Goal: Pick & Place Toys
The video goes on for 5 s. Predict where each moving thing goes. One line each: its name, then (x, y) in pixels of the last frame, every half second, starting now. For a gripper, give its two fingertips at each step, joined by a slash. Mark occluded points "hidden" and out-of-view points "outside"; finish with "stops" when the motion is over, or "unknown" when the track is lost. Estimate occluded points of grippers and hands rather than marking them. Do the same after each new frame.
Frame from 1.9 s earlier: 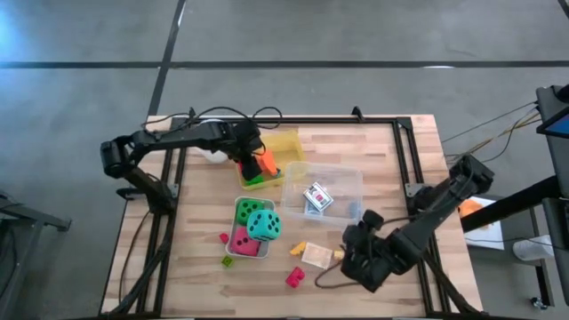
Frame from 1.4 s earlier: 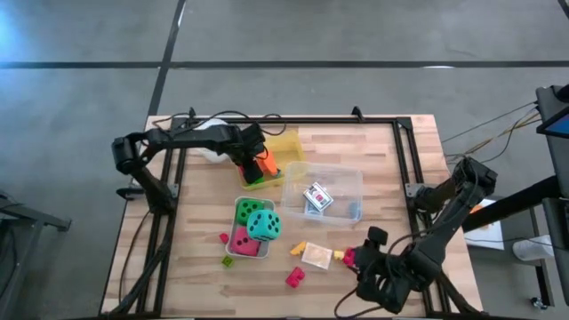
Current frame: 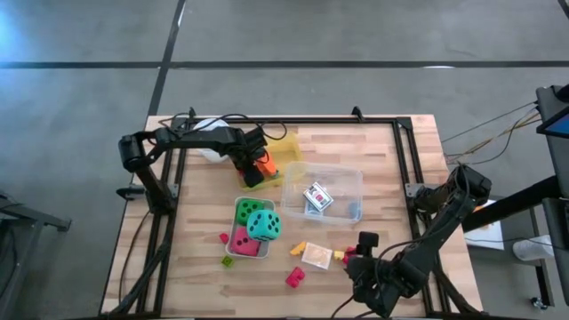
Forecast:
robot's left gripper: (250, 170)/(253, 176) (248, 168)/(254, 178) (243, 160)/(250, 170) (237, 162)/(245, 173) (239, 179)/(245, 192) (238, 182)/(244, 195) stops
robot's right gripper: (345, 268)/(346, 254) (345, 268)/(346, 254) (344, 268)/(347, 254) (351, 265)/(359, 254) (349, 260)/(359, 255) (347, 260)/(355, 256) (351, 263)/(360, 258) (349, 255)/(358, 251) (346, 253)/(354, 249) (342, 252)/(351, 249) (345, 250)/(346, 250)

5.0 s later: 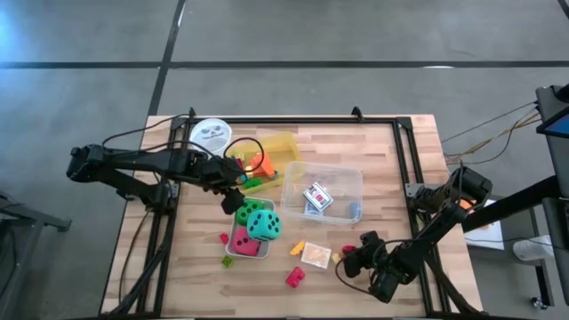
large pink building block: (349, 252) (350, 251) (339, 242) (317, 220) (298, 215) (289, 214) (283, 215) (277, 215) stops
robot's left gripper: (237, 183)/(243, 196) (238, 182)/(244, 195) (263, 193)/(263, 209) (273, 205)/(268, 225) (283, 200)/(283, 221) (286, 215)/(281, 236) (286, 213)/(280, 234) (288, 208)/(283, 229) (288, 210)/(283, 230) (286, 215)/(284, 225) (286, 217)/(283, 227)
robot's right gripper: (345, 250)/(346, 250) (345, 251)/(346, 251) (334, 242)/(334, 241) (314, 216)/(314, 215) (292, 218)/(292, 217) (285, 219)/(285, 218) (277, 217)/(277, 217) (274, 222)/(274, 221) (273, 223)/(273, 223) (271, 222)/(271, 221) (272, 230)/(272, 218)

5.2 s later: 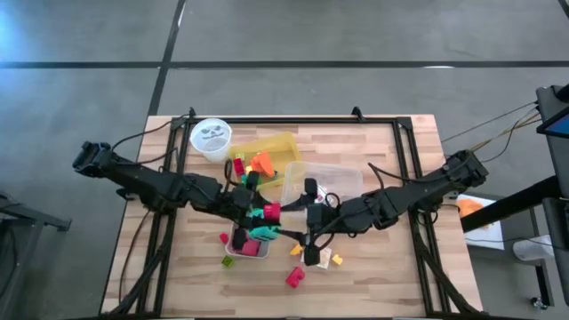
large pink building block: (272, 212) (254, 173) (245, 156) (241, 151) (245, 157) (247, 160) (247, 162) (247, 163) stops
white plastic cup: (212, 140) (212, 140) (212, 140) (212, 140) (211, 138) (208, 132) (204, 127) stops
robot's left gripper: (283, 212)/(281, 221) (259, 171)/(262, 179) (244, 157)/(246, 162) (238, 158)/(241, 162) (240, 163)/(243, 168) (241, 165)/(244, 170) (243, 167)/(245, 171) (241, 168)/(244, 174) (241, 163)/(248, 176) (231, 165)/(239, 179) (219, 208)/(216, 227)
robot's right gripper: (273, 231)/(274, 213) (288, 235)/(291, 216) (313, 270)/(312, 251) (322, 270)/(323, 252) (323, 272)/(324, 255) stops

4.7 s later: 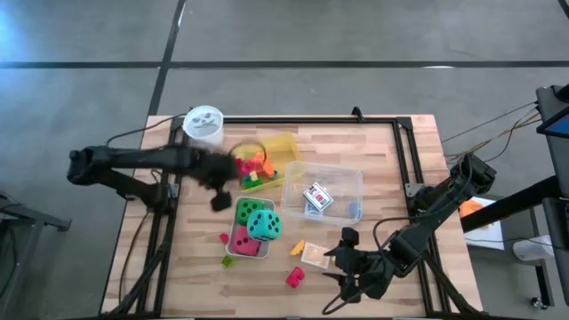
small red building block: (224, 238) (224, 238) hidden hidden hidden hidden hidden (215, 204) hidden hidden hidden
robot's left gripper: (226, 179)/(231, 196) (222, 219)/(220, 238) (224, 227)/(219, 245) (226, 230)/(219, 247) (226, 234)/(222, 245) (223, 241)/(221, 245) (216, 235)/(216, 240) (218, 194)/(220, 198) (231, 157)/(235, 160) (249, 150)/(252, 154) (253, 155)/(255, 159)

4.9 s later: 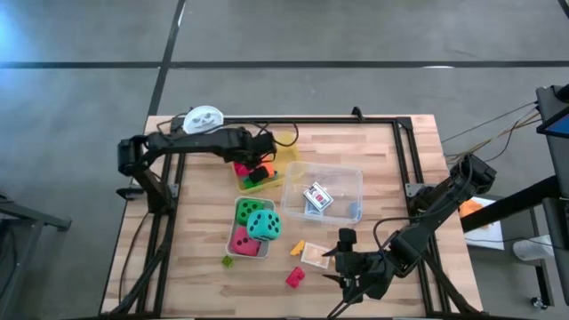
large pink building block: (245, 168) (245, 168) (243, 172) (242, 176) (242, 178) (242, 180) (243, 184) stops
curved orange building block: (266, 164) (266, 164) (265, 165) (265, 166) (268, 164) (274, 159) (278, 155) stops
robot's left gripper: (252, 153)/(254, 157) (254, 154)/(256, 158) (251, 160)/(253, 164) (245, 167)/(247, 170) (246, 167)/(247, 170) (245, 164)/(248, 173) (243, 160)/(249, 174) (232, 156)/(239, 170) (217, 199)/(225, 215) (211, 241)/(220, 256) (219, 256)/(227, 267)

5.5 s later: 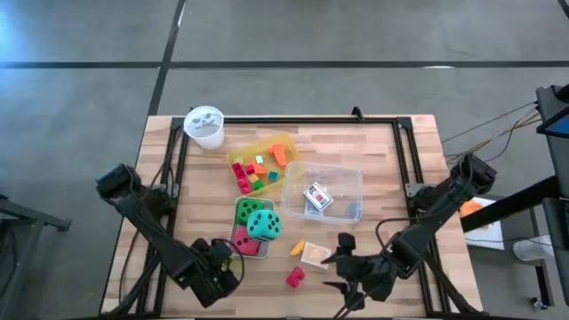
robot's left gripper: (221, 259)/(231, 272) (218, 255)/(232, 272) (222, 256)/(236, 269) (219, 257)/(234, 270) (219, 256)/(230, 266) (222, 255)/(231, 264) (224, 258)/(228, 262) (211, 254)/(215, 260) (218, 205)/(224, 210) (243, 174)/(247, 178) (245, 157)/(249, 162)
robot's right gripper: (322, 282)/(321, 264) (321, 283)/(320, 265) (321, 284)/(319, 265) (320, 286)/(317, 267) (320, 286)/(317, 268) (320, 286)/(317, 268) (320, 289)/(317, 270) (320, 289)/(316, 270) (320, 288)/(316, 269) (319, 285)/(314, 267) (313, 275)/(311, 256)

